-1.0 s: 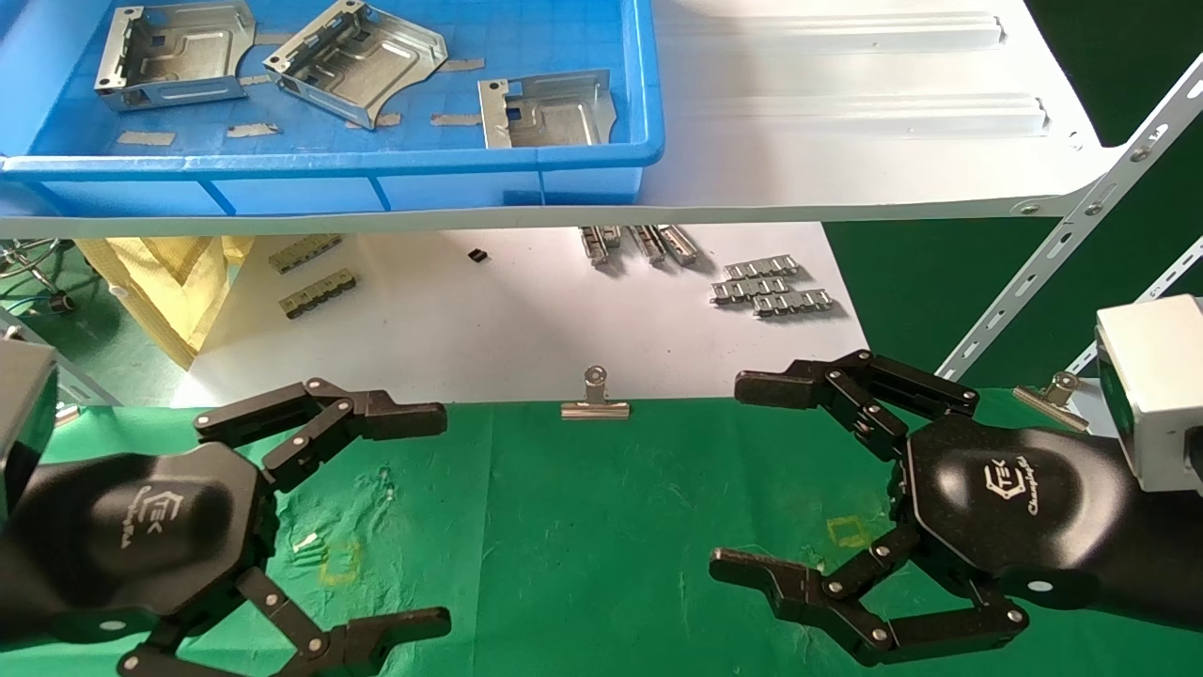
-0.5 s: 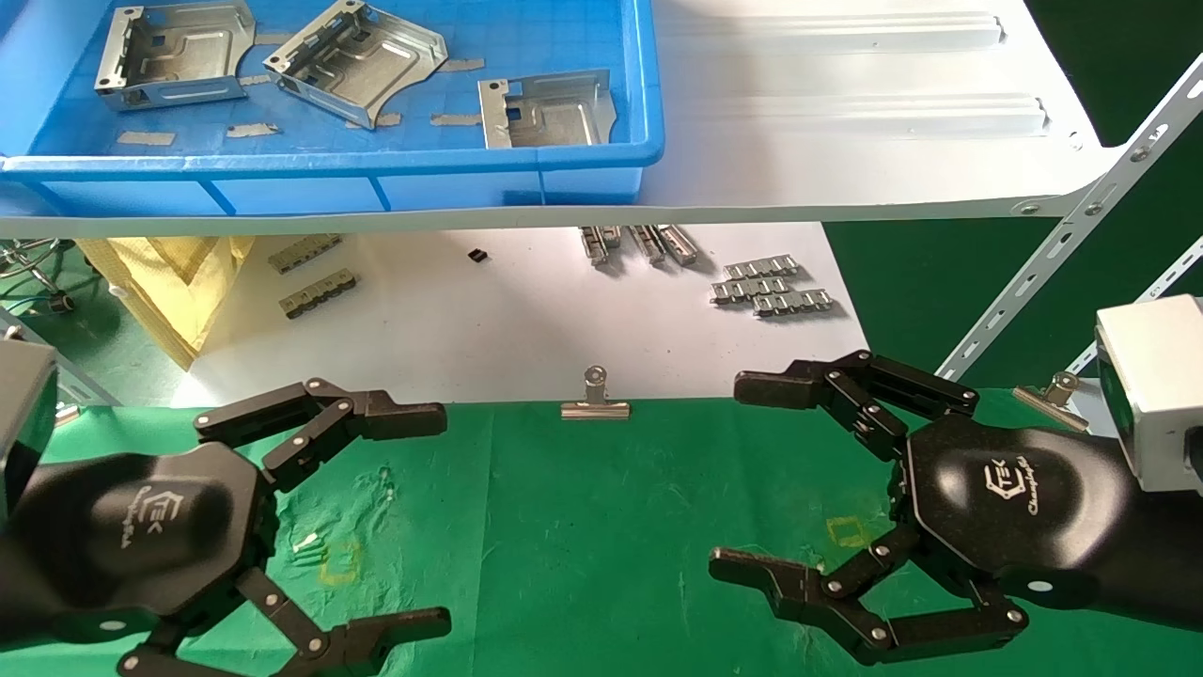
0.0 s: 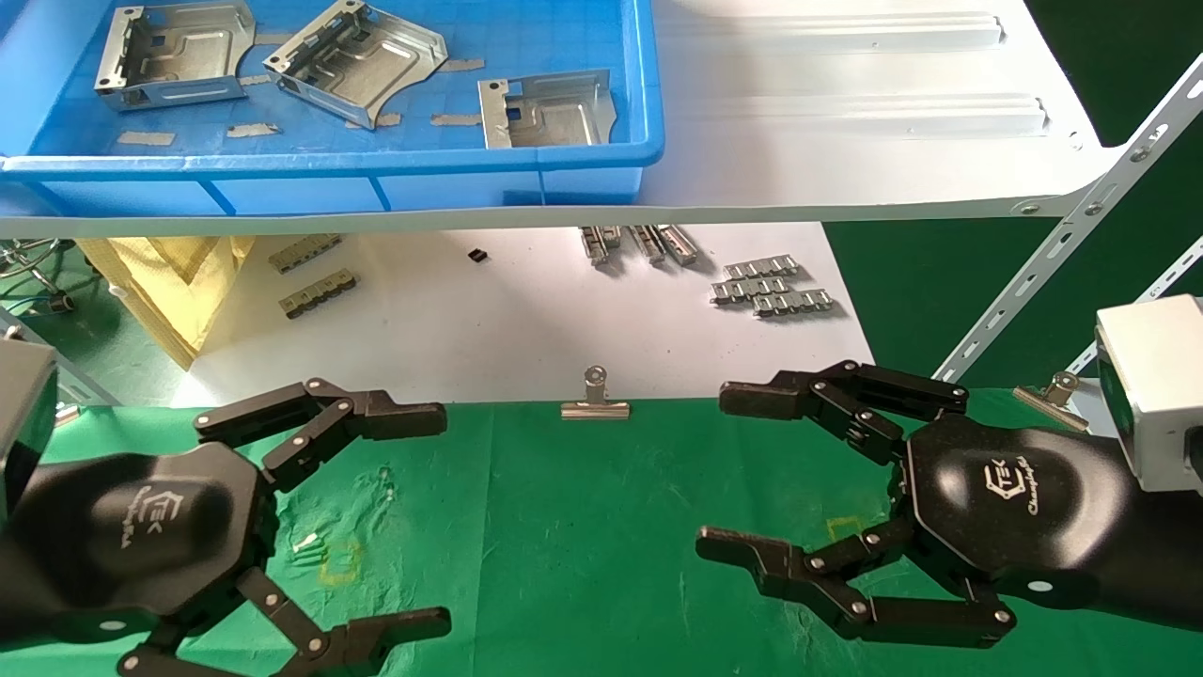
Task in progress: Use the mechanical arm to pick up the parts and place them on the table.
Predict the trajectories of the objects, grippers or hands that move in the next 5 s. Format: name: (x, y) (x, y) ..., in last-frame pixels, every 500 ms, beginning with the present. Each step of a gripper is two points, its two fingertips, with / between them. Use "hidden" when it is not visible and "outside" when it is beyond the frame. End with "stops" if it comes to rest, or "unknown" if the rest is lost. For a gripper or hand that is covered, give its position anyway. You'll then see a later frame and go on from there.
silver sheet-metal bracket: (359, 62) (359, 62) (359, 62) (359, 62) (367, 62) (377, 62) (383, 28) (379, 102) (383, 311) (355, 481) (345, 558)
left gripper: (444, 418)/(447, 621) (442, 410)/(449, 607) (409, 236)/(412, 348) (377, 61)/(374, 89) (368, 22)/(366, 32) (366, 16)/(365, 25) (350, 0)/(350, 6) outside (417, 244)/(417, 260) (389, 414)/(389, 432) (360, 484)/(360, 493)
right gripper: (722, 399)/(697, 543) (699, 427)/(686, 496) (696, 441)/(689, 483) (692, 454)/(691, 469) (697, 443)/(691, 483) (704, 425)/(690, 504) (718, 402)/(695, 536) (732, 390)/(708, 558) stops

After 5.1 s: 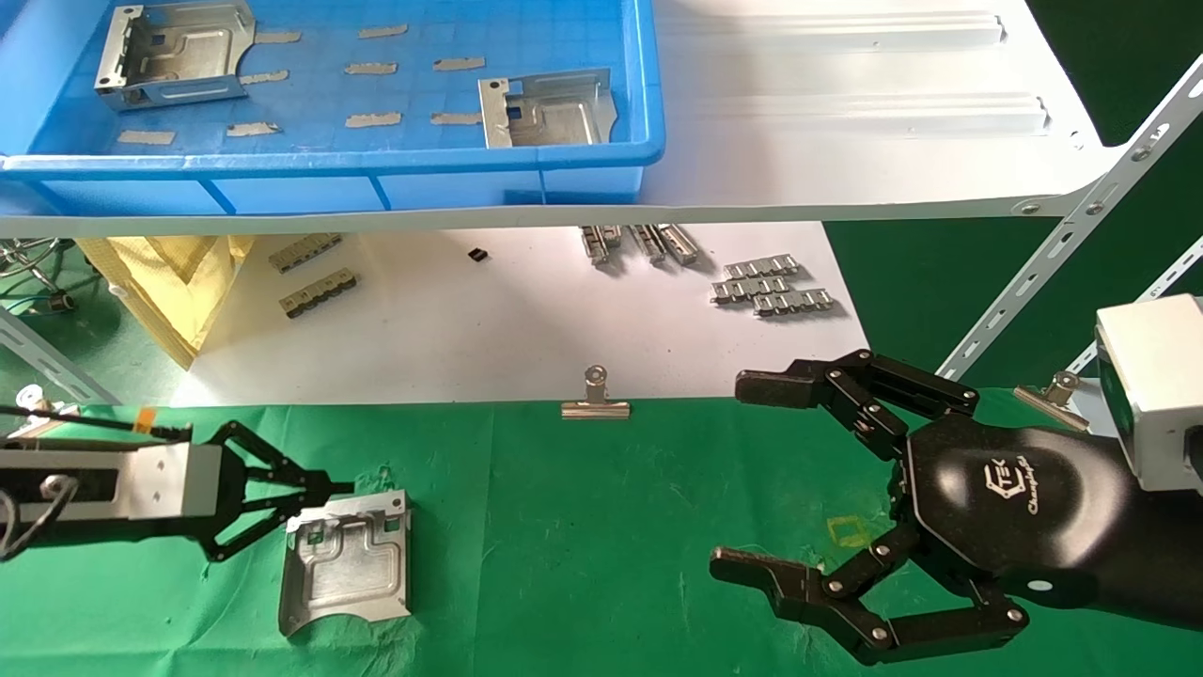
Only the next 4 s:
left gripper: (353, 485)/(353, 491) (364, 429)/(375, 464) (369, 402)/(386, 471) (372, 384)/(395, 487) (399, 385)/(415, 512) (421, 395)/(432, 554) (439, 413)/(445, 605) (447, 424)/(449, 631) (445, 421)/(449, 624)

